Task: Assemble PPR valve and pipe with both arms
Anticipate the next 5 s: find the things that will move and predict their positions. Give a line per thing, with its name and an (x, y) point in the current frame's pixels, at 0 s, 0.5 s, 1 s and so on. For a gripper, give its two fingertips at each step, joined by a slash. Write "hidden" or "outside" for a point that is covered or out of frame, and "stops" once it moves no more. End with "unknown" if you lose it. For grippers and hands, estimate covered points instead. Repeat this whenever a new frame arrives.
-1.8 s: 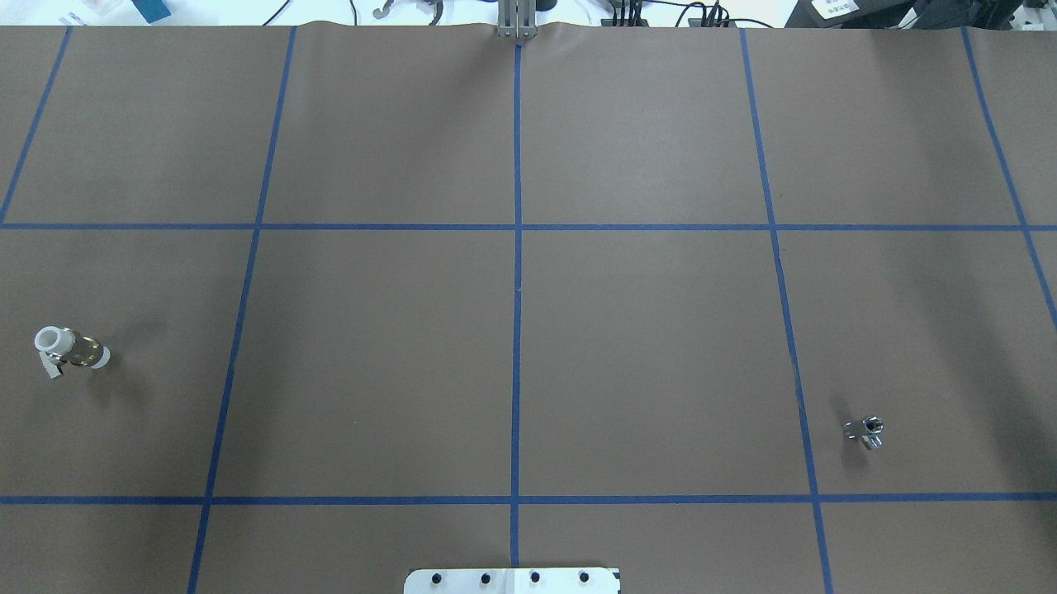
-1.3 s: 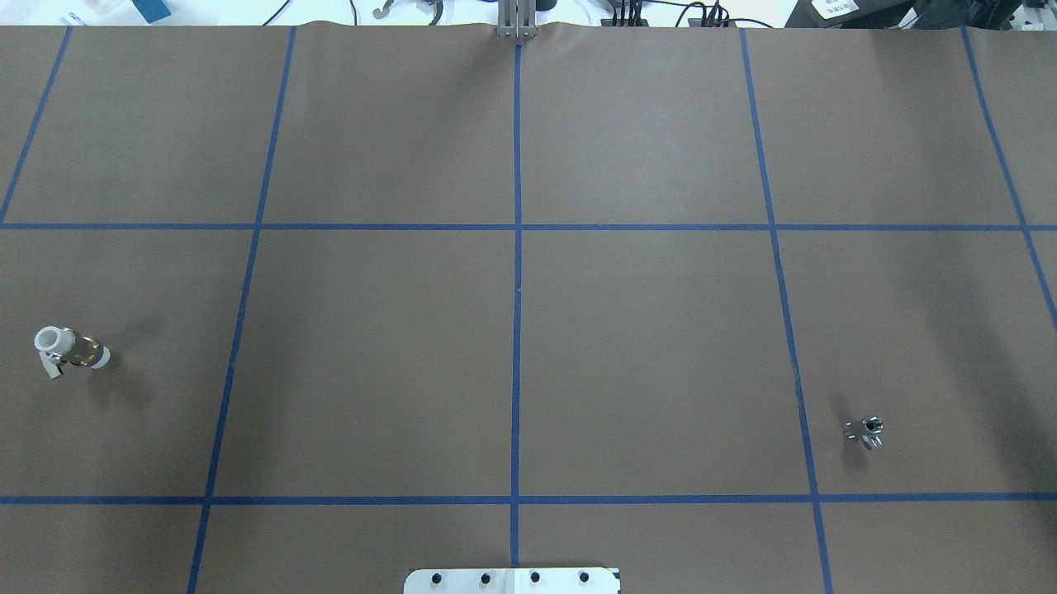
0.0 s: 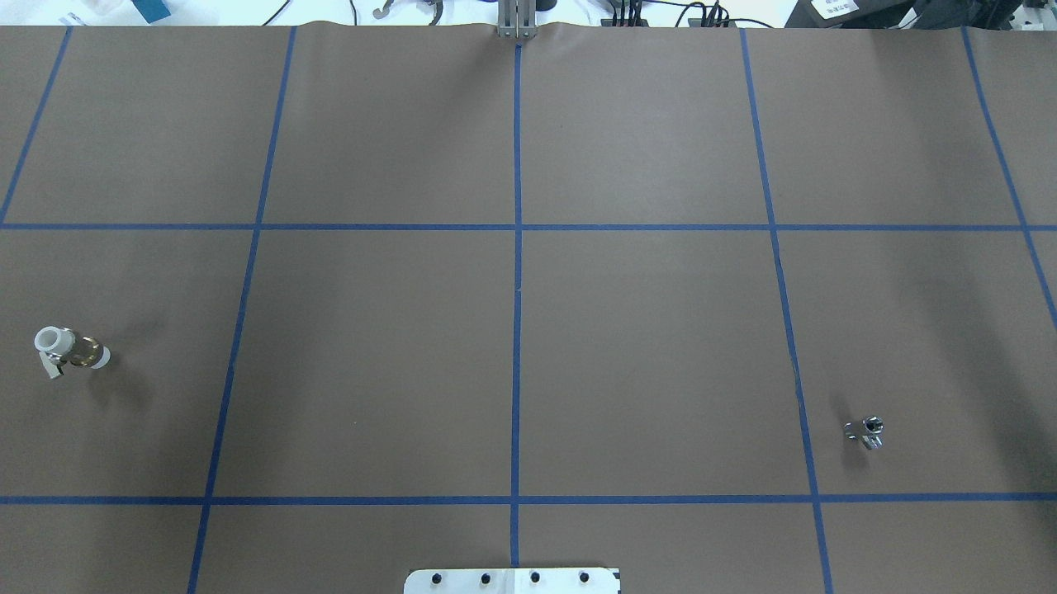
white and brass PPR valve: (71, 350) (71, 350) (71, 350) (71, 350) (71, 350) (71, 350) (93, 353) (193, 305) (327, 289) (438, 278) (504, 277)
robot's left gripper: outside outside/(27, 313) (0, 327)/(69, 330) (13, 331)/(78, 334) (14, 337)/(77, 339) (31, 340)/(70, 341) (55, 344)/(80, 344) (159, 295)/(186, 293) (332, 287)/(359, 283) (448, 263)/(475, 258) (492, 270)/(517, 265)

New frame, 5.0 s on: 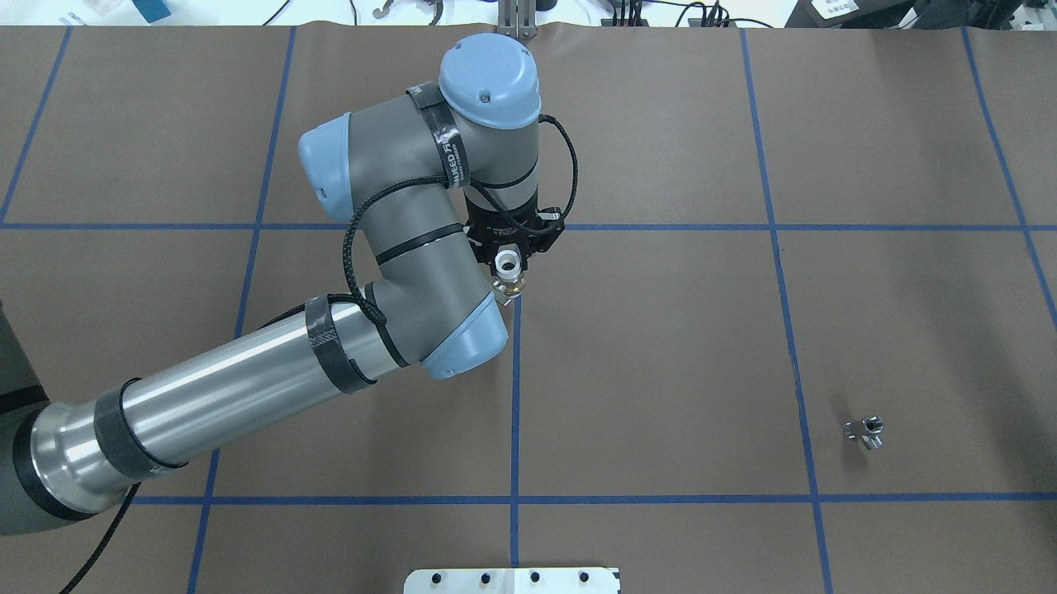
white and brass PPR valve: (507, 277) (510, 284) (513, 291) stops
robot's left gripper: (493, 270)/(518, 266) (502, 280)/(527, 276) (503, 285)/(528, 282) (502, 288)/(527, 284) (503, 291)/(528, 288) (489, 291)/(541, 284) (444, 300)/(512, 291) (338, 316)/(409, 313) (299, 308)/(370, 306) stops
robot's right gripper: outside outside outside outside outside outside outside (958, 296)/(1021, 292) (885, 347)/(946, 345) (845, 385)/(906, 381) (837, 408)/(892, 405)

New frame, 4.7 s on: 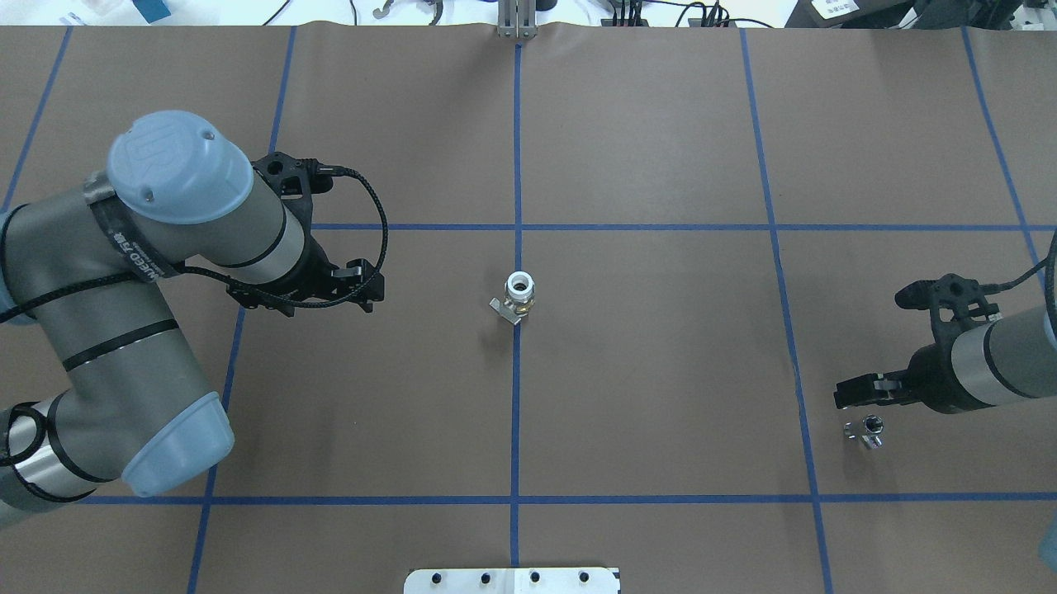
small chrome pipe fitting: (865, 431) (865, 431) (865, 431) (865, 431) (865, 431) (864, 429) (858, 420) (836, 390) (742, 350) (622, 305) (529, 271)
robot's left gripper: (295, 308)/(366, 305) (295, 308)/(366, 305) (295, 308)/(365, 305) (294, 309)/(365, 306) (296, 312)/(367, 307) (299, 312)/(369, 307) (300, 308)/(371, 303) (282, 301)/(352, 303) (233, 300)/(302, 308) (172, 299)/(238, 309) (157, 297)/(223, 307)
robot's right gripper: (838, 400)/(897, 396) (837, 414)/(892, 411) (840, 420)/(890, 417) (841, 425)/(887, 422) (841, 427)/(883, 424) (854, 428)/(872, 427) (848, 415)/(866, 414) (785, 353)/(803, 354) (655, 290)/(675, 296) (550, 269)/(567, 278) (520, 264)/(537, 273)

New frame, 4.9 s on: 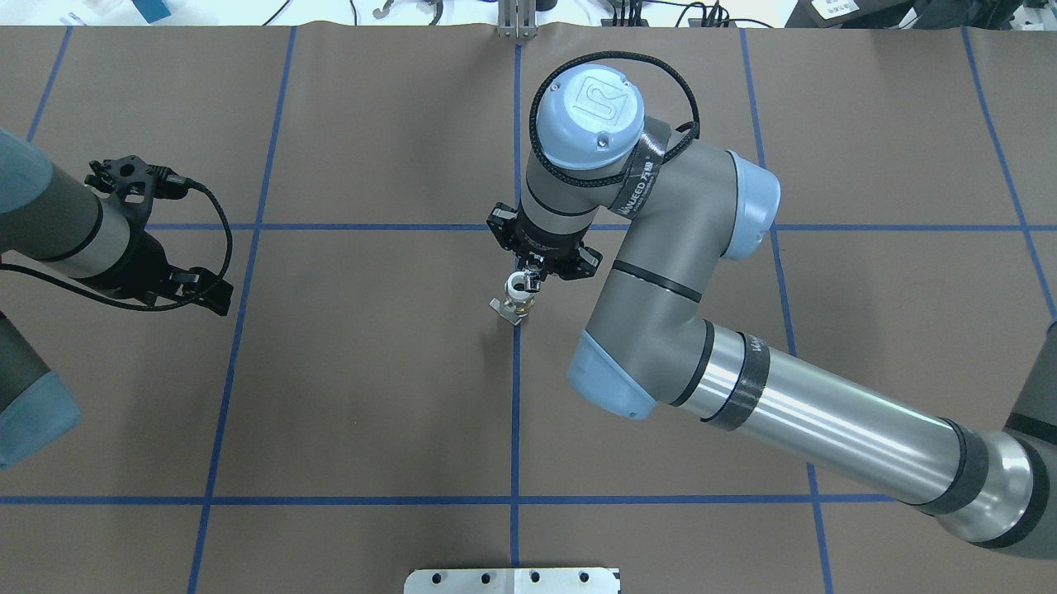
robot's right gripper: (522, 265)/(539, 273) (516, 264)/(534, 273) (516, 269)/(533, 278) (515, 273)/(532, 282) (514, 275)/(531, 284) (513, 278)/(531, 286) (514, 278)/(531, 287) (515, 278)/(532, 286) (515, 278)/(533, 287) (505, 270)/(544, 290) (499, 259)/(559, 289)

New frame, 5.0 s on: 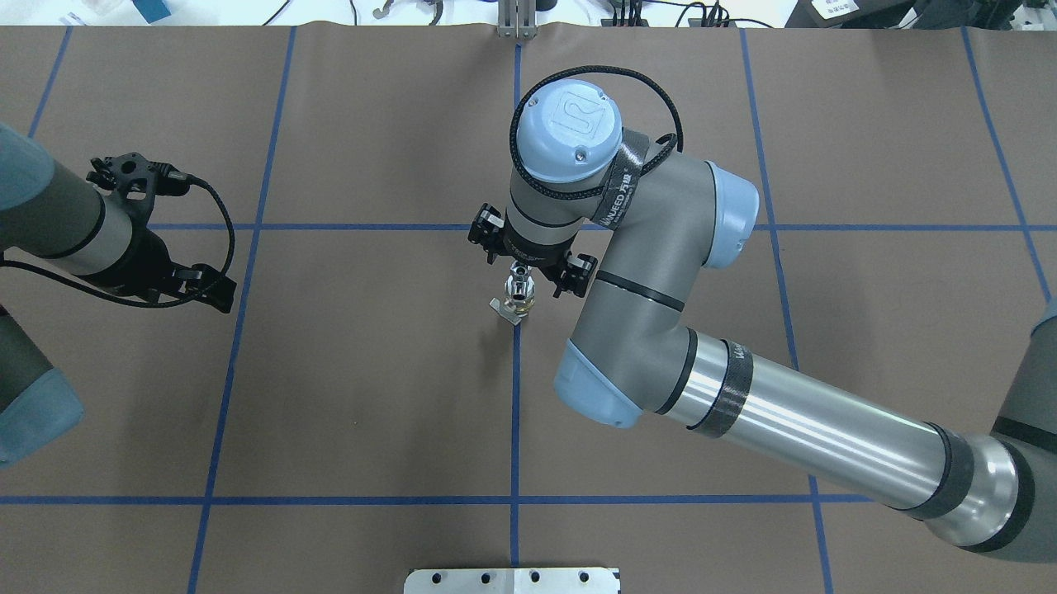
robot's left gripper: (161, 296)/(227, 305) (150, 291)/(217, 299) (68, 272)/(135, 285) outside outside outside outside outside outside outside outside
robot's right gripper: (500, 259)/(560, 289) (592, 268)/(656, 296) (746, 271)/(815, 286) (941, 267)/(1013, 270) outside outside outside outside outside outside outside

